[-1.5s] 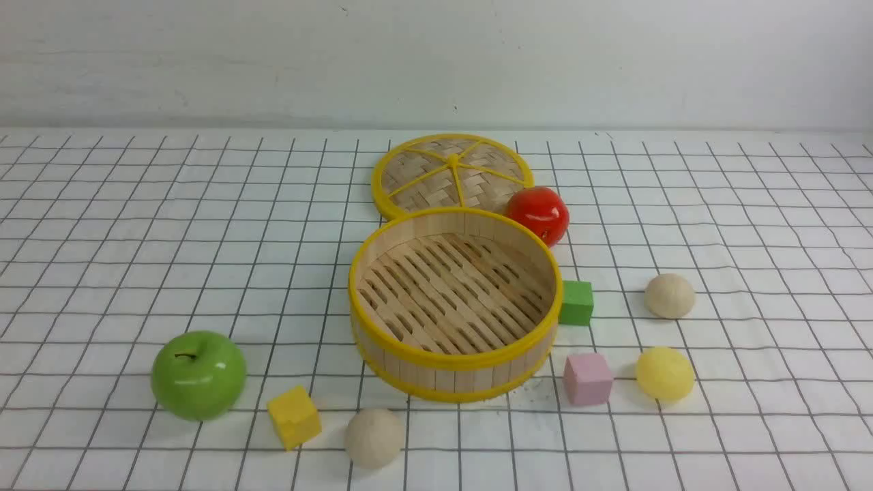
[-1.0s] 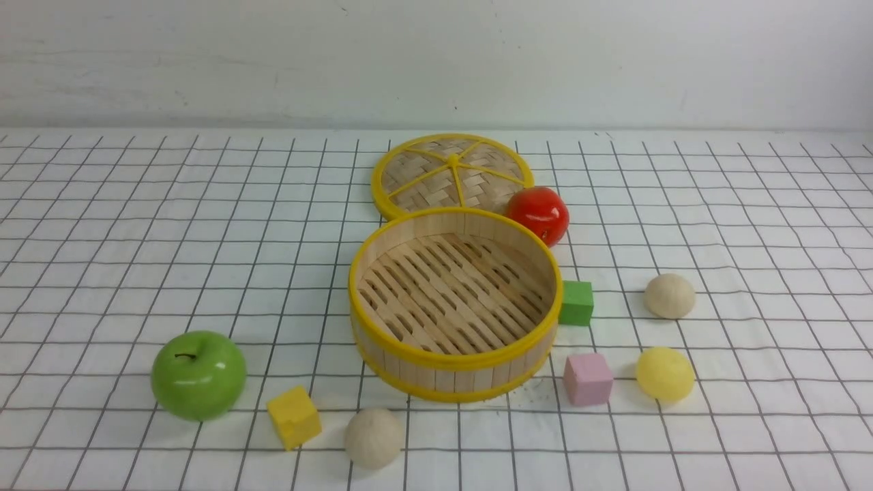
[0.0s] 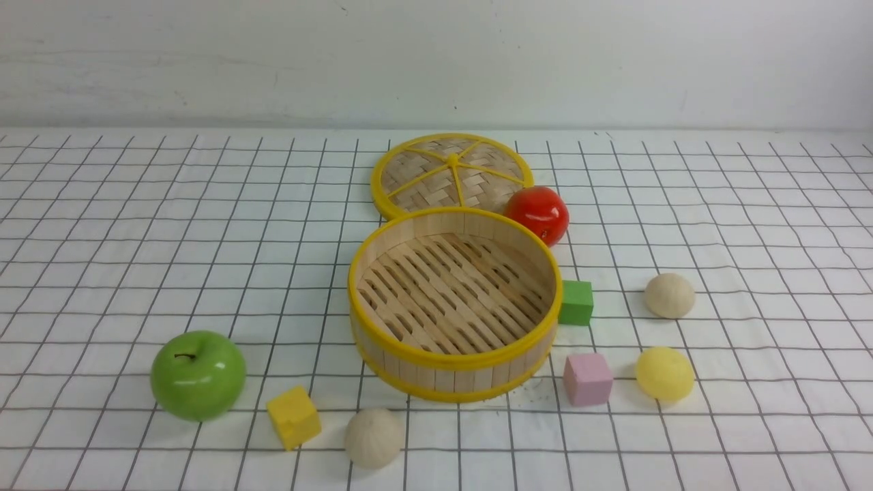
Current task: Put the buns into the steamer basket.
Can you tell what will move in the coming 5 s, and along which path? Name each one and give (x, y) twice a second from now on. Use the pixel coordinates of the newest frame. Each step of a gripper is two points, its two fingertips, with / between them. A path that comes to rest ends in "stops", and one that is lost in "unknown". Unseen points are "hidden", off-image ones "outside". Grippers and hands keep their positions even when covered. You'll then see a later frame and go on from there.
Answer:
white bun: (670, 296) (670, 296) (670, 296) (670, 296) (670, 296) (670, 296) (670, 296) (563, 172) (499, 278) stops
robot's right gripper: outside outside outside (870, 224)/outside (678, 248)/(705, 248) (661, 278)/(687, 279) (668, 287)/(670, 287) (569, 161)/(571, 162) (495, 256)/(514, 256) (618, 157)/(663, 160) (672, 367)/(709, 365)

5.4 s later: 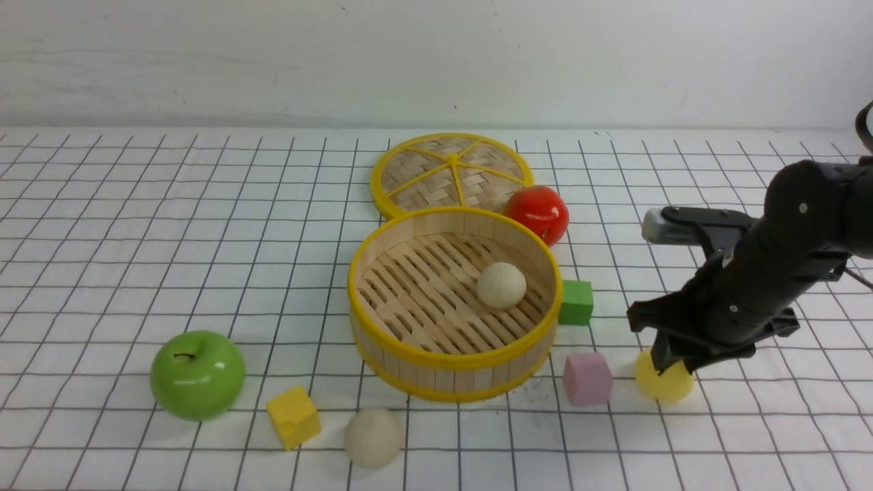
yellow bun: (664, 374) (646, 297) (476, 280) (453, 331) stops
white bun: (374, 438) (374, 438) (374, 438) (374, 438) (374, 438) (374, 438) (374, 438) (374, 438) (374, 438) (374, 438) (377, 408)
robot's left gripper: outside outside outside outside outside outside (61, 211)/(96, 198) (295, 354)/(320, 350) (358, 380)/(387, 386) (391, 406)/(418, 413) (397, 412)/(406, 415)
robot's right gripper: (653, 361)/(683, 361) (657, 350)/(659, 350) (486, 263)/(488, 263) (430, 318)/(461, 310) (535, 160)/(570, 149) (801, 120)/(801, 120) (843, 380)/(843, 380) (808, 468)/(809, 468) (804, 483)/(807, 481) stops

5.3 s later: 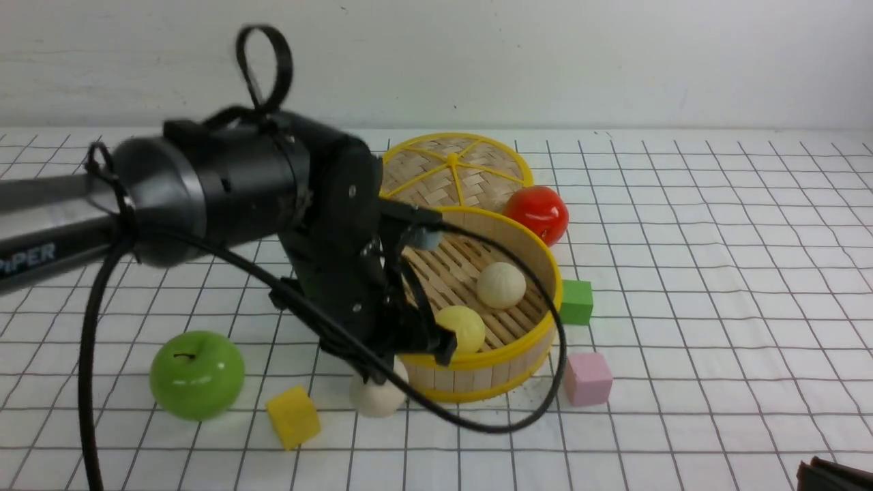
white bun: (379, 386) (398, 301) (404, 270) (401, 276) stops
robot's left gripper: (402, 365)/(402, 365) (437, 223)/(438, 224) (403, 233)/(439, 240) (362, 56)/(367, 55) (98, 217)/(98, 217) (116, 394)/(116, 394) outside outside outside stops
robot's right gripper: (802, 484)/(809, 480) (800, 485)/(810, 480) (799, 486)/(812, 479) (798, 486)/(812, 478) (797, 487)/(813, 478) (797, 487)/(814, 477) (797, 487)/(815, 477) (796, 487)/(816, 476) (795, 488)/(818, 475) (794, 488)/(819, 475) (848, 463)/outside

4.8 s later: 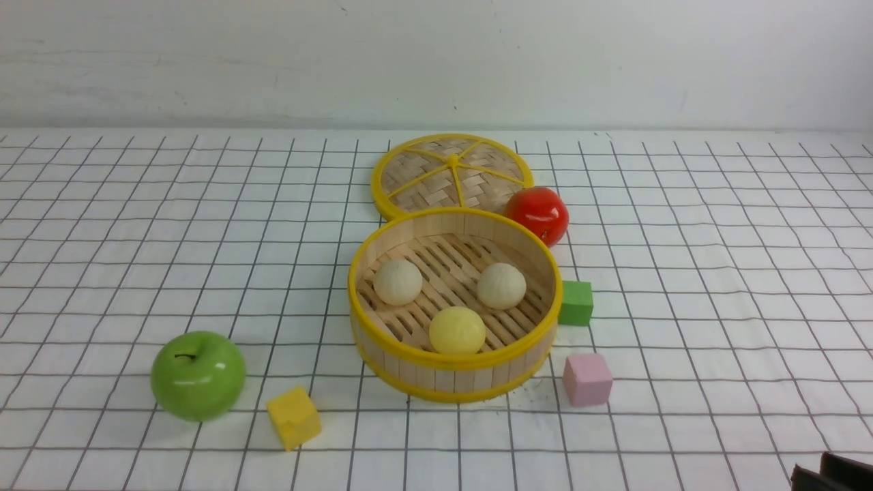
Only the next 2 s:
robot's right gripper: (794, 488)/(821, 474) outside outside stops

